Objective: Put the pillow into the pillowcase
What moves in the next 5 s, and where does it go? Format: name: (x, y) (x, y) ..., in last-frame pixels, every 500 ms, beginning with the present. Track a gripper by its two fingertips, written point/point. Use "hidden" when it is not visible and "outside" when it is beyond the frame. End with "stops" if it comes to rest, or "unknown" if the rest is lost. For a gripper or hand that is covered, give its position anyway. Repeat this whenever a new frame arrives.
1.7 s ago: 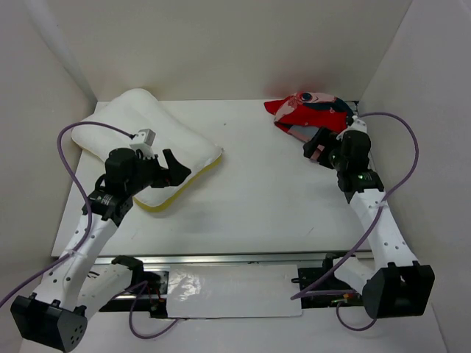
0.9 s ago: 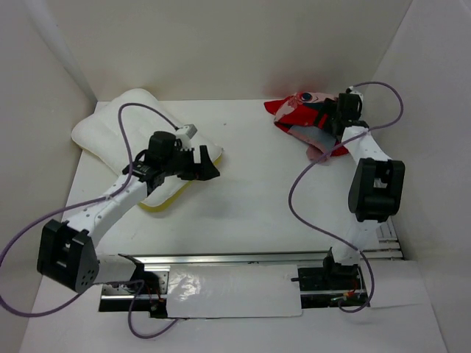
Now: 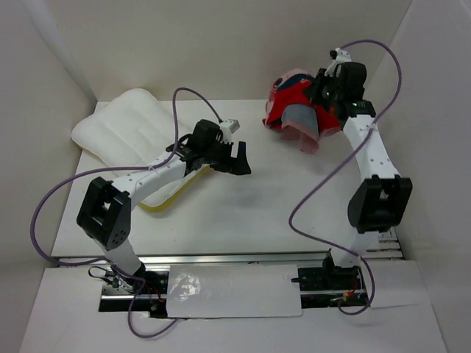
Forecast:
red and pink printed pillowcase: (303, 110) (287, 144) (274, 172) (273, 172) (269, 174) (269, 174) (275, 168) (281, 164) (308, 159) (322, 159) (321, 160)
robot's left gripper: (233, 167)/(250, 172) (225, 173)/(245, 178) (210, 208)/(232, 215) (207, 204)/(228, 206) (214, 187)/(214, 187) (210, 185)/(219, 185) (208, 195)/(226, 198) (221, 175)/(221, 175) (191, 103)/(198, 103) (236, 169)/(254, 179) (248, 174)/(248, 174)
robot's right gripper: (306, 91)/(306, 91) (305, 113)/(326, 118) (303, 159)/(324, 167) (251, 167)/(273, 160) (231, 162)/(248, 150) (243, 143)/(243, 143) (274, 116)/(274, 116) (296, 111)/(296, 111) (395, 82)/(395, 82) (369, 88)/(369, 88) (368, 87)/(368, 87)

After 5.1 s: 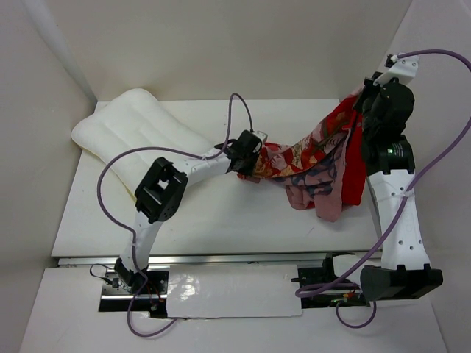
red and pink printed pillowcase: (321, 160) (310, 110) (301, 107) (288, 135) (271, 154) (261, 164) stops
robot's left gripper: (248, 171)/(248, 171) (199, 69)/(199, 69) (137, 60)/(137, 60) (183, 72)/(183, 72) (201, 131)/(220, 132) (192, 135)/(216, 136) (186, 204)/(209, 205) (160, 205)/(182, 197) (170, 196)/(170, 196) (172, 194)/(172, 194) (173, 192)/(173, 192)
robot's right gripper: (369, 86)/(369, 86) (441, 53)/(441, 53) outside (432, 62)/(432, 62) (349, 119)/(369, 124) (311, 133)/(334, 141) (301, 195)/(322, 208) (303, 212)/(319, 221) (311, 176)/(311, 176) (295, 160)/(314, 166) (330, 184)/(350, 197)

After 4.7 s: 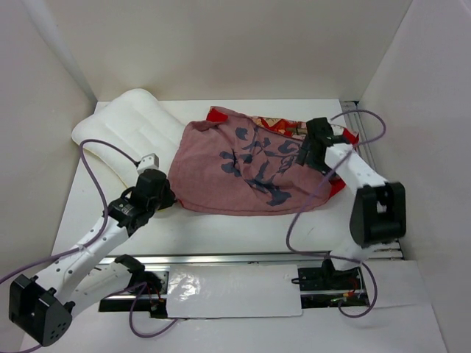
red and pink printed pillowcase: (260, 163) (260, 162) (263, 157) (290, 117) (285, 128) (312, 66) (294, 132) (296, 163) (296, 174) stops
robot's left gripper: (173, 193)/(173, 193) (173, 192)/(173, 192) (172, 175)/(172, 175) (146, 99)/(146, 99) (170, 60)/(170, 60) (172, 33)/(172, 33) (209, 162)/(209, 162) (217, 219)/(217, 219) (199, 230)/(219, 236) (171, 176)/(196, 171) (218, 182)/(236, 187)
robot's right gripper: (306, 165)/(328, 174) (326, 192)/(345, 203) (335, 170)/(335, 170) (409, 86)/(409, 86) (375, 67)/(375, 67) (454, 22)/(454, 22) (389, 124)/(389, 124) (390, 167)/(390, 168) (377, 162)/(393, 179) (293, 160)/(310, 163) (312, 167)/(328, 173)

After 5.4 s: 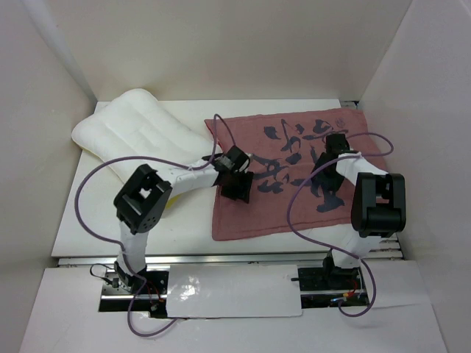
red and pink printed pillowcase: (297, 174) (305, 170) (298, 180) (297, 181) (297, 181) (293, 179) (281, 178) (268, 186) (265, 188) (266, 188) (285, 179)
robot's left gripper: (235, 199)/(248, 202) (254, 172)/(266, 172) (262, 156)/(275, 155) (247, 145)/(266, 143) (253, 175)/(274, 181) (252, 190)/(259, 191) (252, 149)/(259, 148) (259, 141)/(278, 145) (216, 185)/(238, 188) (215, 209)/(230, 210) (243, 164)/(249, 164)
robot's right gripper: (314, 182)/(328, 189) (301, 191)/(313, 197) (227, 229)/(235, 226) (251, 174)/(264, 172) (303, 137)/(322, 143) (313, 154)/(330, 162) (267, 195)/(284, 201) (270, 166)/(290, 171) (267, 132)/(288, 135) (275, 138)/(278, 139) (336, 136)/(336, 136)

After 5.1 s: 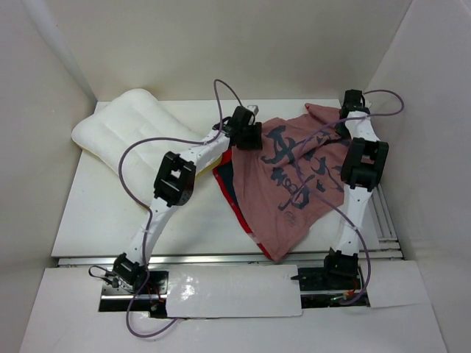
white pillow with yellow edge: (146, 149) (146, 149) (146, 149) (146, 149) (146, 149) (146, 150) (149, 156) (165, 171) (173, 169) (179, 172) (180, 172)
red and pink printed pillowcase: (292, 175) (293, 172) (293, 172) (293, 172) (293, 172) (293, 171) (293, 168) (294, 168) stops
robot's left gripper: (250, 147)/(261, 147) (235, 124)/(255, 127) (169, 182)/(194, 181) (160, 175)/(184, 174) (175, 177)/(176, 177) (164, 168)/(164, 168) (172, 180)/(172, 180) (191, 197)/(191, 197) (217, 182)/(217, 182) (231, 179)/(240, 182) (201, 185)/(224, 188)
robot's right gripper: (341, 136)/(342, 137) (295, 110)/(314, 113) (248, 181)/(259, 178) (229, 196)/(239, 192) (235, 192)/(241, 190) (236, 186)/(236, 186) (236, 166)/(236, 166) (235, 164)/(235, 164) (228, 162)/(228, 162) (228, 165)/(228, 165) (233, 173)/(233, 173)

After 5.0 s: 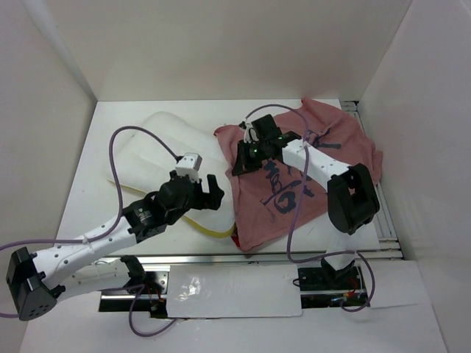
white pillow with yellow edge: (180, 172) (180, 172) (180, 172) (182, 170) (188, 166) (195, 165) (193, 164) (194, 163) (199, 161) (209, 162) (213, 163)
red and pink printed pillowcase: (297, 169) (297, 170) (297, 170) (298, 168) (301, 164) (303, 162) (302, 162) (302, 162) (303, 161) (304, 162) (306, 165)
robot's left gripper: (200, 188)/(223, 192) (187, 219)/(208, 224) (193, 227)/(216, 232) (214, 222)/(214, 222) (231, 202)/(231, 202) (239, 188)/(251, 189) (195, 203)/(219, 205) (187, 191)/(209, 199) (207, 187)/(207, 187) (228, 182)/(228, 182) (221, 198)/(223, 198)
robot's right gripper: (233, 174)/(233, 174) (242, 181)/(256, 178) (238, 231)/(251, 222) (244, 227)/(246, 226) (236, 215)/(236, 215) (243, 205)/(243, 205) (246, 207)/(246, 207) (241, 208)/(241, 208) (240, 209)/(240, 209) (228, 203)/(228, 203) (225, 207)/(227, 205)

